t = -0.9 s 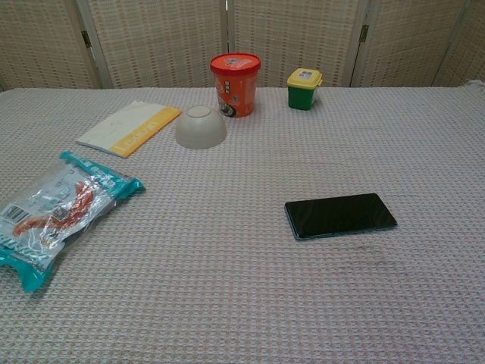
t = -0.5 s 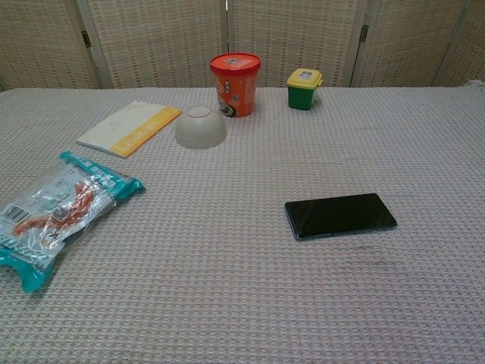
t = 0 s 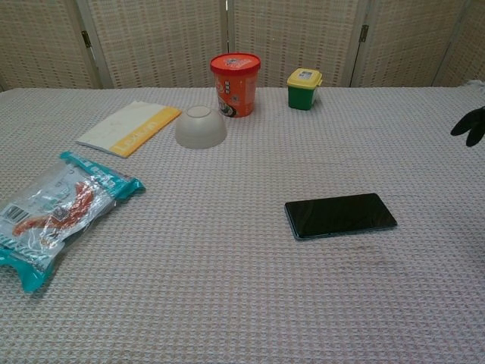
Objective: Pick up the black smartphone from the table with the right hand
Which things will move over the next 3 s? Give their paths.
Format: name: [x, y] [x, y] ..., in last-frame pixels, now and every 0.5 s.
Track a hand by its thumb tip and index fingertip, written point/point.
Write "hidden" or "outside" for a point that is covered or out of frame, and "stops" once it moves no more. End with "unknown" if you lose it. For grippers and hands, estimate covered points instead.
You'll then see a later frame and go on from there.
black smartphone with blue back: [340, 216] [340, 216] [340, 216] [340, 215] [333, 205] [324, 186] [317, 186]
right robot hand: [483, 191]/[452, 134] [396, 228]/[355, 179] [368, 237]/[330, 193] [361, 232]/[330, 198] [346, 212]/[324, 197] [337, 183]/[318, 171] [342, 153]/[323, 137]

